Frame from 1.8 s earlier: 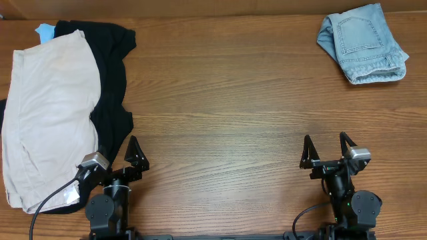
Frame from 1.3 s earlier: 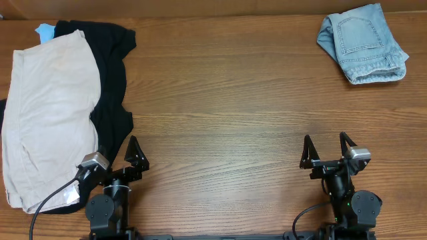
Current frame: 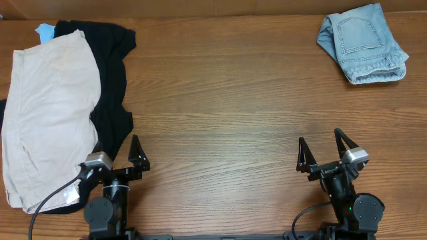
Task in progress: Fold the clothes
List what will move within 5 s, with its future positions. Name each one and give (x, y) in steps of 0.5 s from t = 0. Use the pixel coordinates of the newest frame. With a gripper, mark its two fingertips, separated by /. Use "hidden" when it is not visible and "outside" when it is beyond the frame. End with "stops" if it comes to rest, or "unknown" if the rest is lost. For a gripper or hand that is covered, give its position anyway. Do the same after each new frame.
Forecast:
beige shorts: (51, 120) (51, 120) (51, 120) (51, 120) (51, 120) (62, 116) (90, 107) (119, 98) (164, 88) (202, 79) (202, 79)
black garment: (77, 115) (77, 115) (77, 115) (77, 115) (77, 115) (79, 114) (82, 112) (88, 110) (94, 109) (98, 109) (98, 109)
light blue cloth: (48, 44) (48, 44) (48, 44) (48, 44) (48, 44) (50, 46) (54, 50) (58, 55) stops
robot's left gripper: (102, 143)/(135, 136) (94, 131)/(131, 124) (100, 113)/(135, 107) (96, 106)/(128, 98) (60, 111)/(87, 100) (88, 122)/(93, 120) (96, 102)/(96, 102) (166, 78)/(168, 78) (196, 41)/(197, 41) (209, 67)/(237, 76) (139, 88)/(161, 86)
robot's right gripper: (301, 138)/(334, 129) (306, 133)/(342, 122) (293, 101)/(320, 98) (274, 103)/(290, 102) (274, 101)/(291, 101) (275, 102)/(292, 103) (275, 102)/(292, 103) (276, 112)/(296, 116) (278, 112)/(298, 117) (280, 114)/(300, 120) (282, 114)/(303, 120)

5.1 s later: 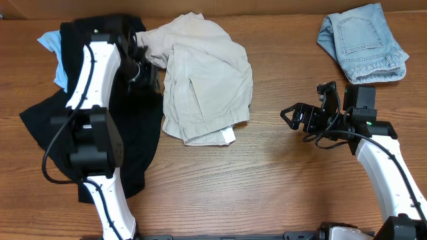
beige shorts: (202, 79) (198, 80) (195, 81) (194, 82) (194, 82) (194, 82) (194, 82) (194, 82) (194, 82) (194, 82) (191, 84)
black garment: (98, 109) (97, 109) (94, 108) (91, 108) (83, 107) (59, 107) stops
light blue cloth: (60, 57) (60, 57) (59, 56) (57, 55) (54, 53) (43, 47) stops
robot's left gripper: (148, 93)/(161, 91) (152, 111)/(159, 110) (139, 110)/(150, 109) (132, 111)/(158, 105) (121, 110)/(147, 104) (93, 116)/(119, 106) (111, 83)/(138, 78) (130, 65)/(159, 64) (153, 106)/(181, 107) (167, 120)/(189, 121) (157, 130)/(178, 130)
robot's right gripper: (282, 114)/(303, 120) (282, 114)/(304, 120) (282, 114)/(304, 119) (282, 113)/(304, 119) (283, 113)/(305, 119) (283, 112)/(305, 118) (264, 110)/(283, 110) (233, 126)/(256, 121) (241, 127)/(265, 126) (267, 118)/(290, 124) (268, 117)/(291, 124)

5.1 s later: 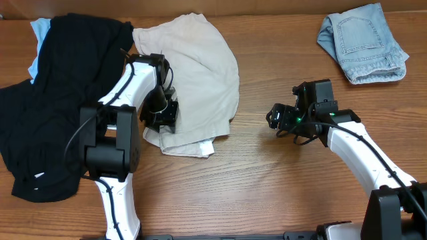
beige shorts: (190, 84) (199, 86) (208, 87) (218, 87) (225, 87) (225, 87) (225, 87) (225, 87) (225, 87) (225, 80) (223, 69)
robot's left gripper: (163, 132)/(172, 132) (179, 103)/(179, 103) (259, 90)/(259, 90) (275, 105)/(298, 126) (189, 20)/(222, 28) (179, 51)/(210, 56) (168, 94)/(199, 98) (182, 136)/(210, 143) (188, 148)/(217, 157) (203, 146)/(204, 146) (190, 94)/(191, 95)
robot's right gripper: (268, 117)/(291, 124) (266, 115)/(289, 121) (307, 87)/(330, 100) (343, 83)/(368, 101) (323, 82)/(351, 94) (273, 81)/(300, 83) (280, 92)/(284, 93) (280, 93)/(284, 93) (281, 93)/(285, 94) (281, 93)/(285, 94) (284, 87)/(285, 87)

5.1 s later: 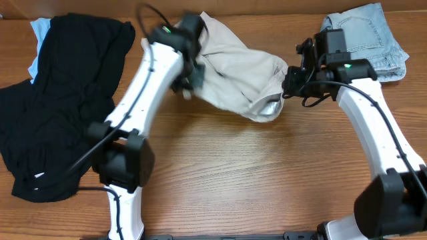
beige shorts: (223, 68) (231, 57) (231, 73) (225, 118) (228, 119) (232, 108) (232, 105) (232, 105) (233, 105) (242, 108) (258, 115)
robot's left gripper: (186, 82)/(187, 82) (157, 22)/(159, 22) (125, 32)/(127, 32) (132, 65)/(133, 66) (170, 65)/(171, 65) (141, 27)/(173, 23) (136, 29)/(172, 30) (139, 42)/(173, 45) (139, 46)/(173, 50) (143, 72)/(175, 74) (165, 35)/(195, 42)
robot's right gripper: (285, 84)/(286, 84) (326, 58)/(326, 58) (360, 108)/(361, 108) (361, 152)/(362, 152) (324, 87)/(324, 87) (297, 43)/(324, 53) (297, 63)/(325, 74) (286, 113)/(310, 128) (290, 130)/(314, 146) (309, 122)/(332, 143) (334, 119)/(353, 143)

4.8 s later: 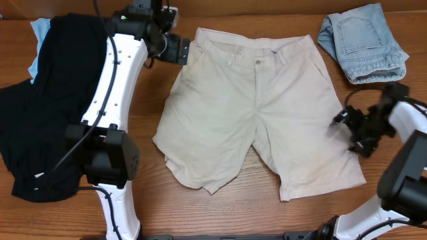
beige shorts: (258, 115) (258, 115) (258, 115) (256, 115) (219, 112) (215, 112) stops
robot's left gripper: (156, 49)/(187, 54) (178, 22)/(206, 33) (193, 50)/(216, 62) (193, 66)/(193, 66) (136, 74)/(139, 74) (126, 81)/(153, 79) (144, 55)/(168, 56) (175, 37)/(201, 47) (181, 34)/(207, 47) (179, 50)/(199, 62) (182, 62)/(196, 72)
robot's right gripper: (331, 125)/(350, 149) (337, 83)/(361, 104) (328, 89)/(352, 105) (319, 91)/(340, 104) (295, 102)/(317, 112) (275, 121)/(295, 128) (267, 146)/(286, 152) (278, 136)/(295, 145) (287, 104)/(301, 113) (278, 98)/(302, 112) (279, 102)/(304, 116)

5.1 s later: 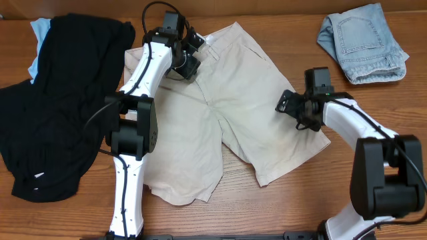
beige shorts: (215, 112) (215, 111) (201, 102) (201, 102) (201, 102) (201, 102) (202, 102) (211, 102) stops
robot's left gripper: (183, 63)/(195, 72) (187, 66)/(188, 67) (169, 34)/(171, 35) (141, 40)/(166, 46) (141, 46)/(171, 52) (145, 53)/(175, 58) (145, 54)/(175, 59) (162, 56)/(191, 63) (194, 52)/(222, 61) (153, 48)/(183, 52) (145, 48)/(175, 50)
robot's right gripper: (280, 107)/(305, 121) (291, 110)/(318, 125) (283, 119)/(312, 133) (273, 130)/(302, 142) (274, 135)/(292, 143) (280, 138)/(280, 138) (280, 135)/(280, 135) (318, 123)/(318, 123) (325, 106)/(327, 109) (280, 100)/(300, 108) (218, 160)/(242, 149)

